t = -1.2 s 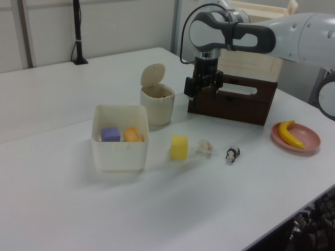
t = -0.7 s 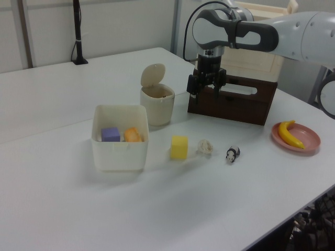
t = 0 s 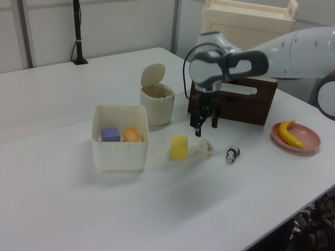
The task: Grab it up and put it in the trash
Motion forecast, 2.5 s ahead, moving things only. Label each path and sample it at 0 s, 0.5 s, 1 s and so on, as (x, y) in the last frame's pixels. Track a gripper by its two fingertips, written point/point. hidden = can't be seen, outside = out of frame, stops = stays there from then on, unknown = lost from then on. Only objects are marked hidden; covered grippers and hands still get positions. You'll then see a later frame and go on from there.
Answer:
crumpled white paper ball: (205, 147) (206, 147) (198, 126) (185, 98) (170, 87) hidden
gripper: (214, 127)/(199, 135) (211, 140)/(199, 149) (207, 139)/(206, 140) (185, 94)/(183, 94) (169, 85)/(168, 86) (173, 81)/(158, 83)

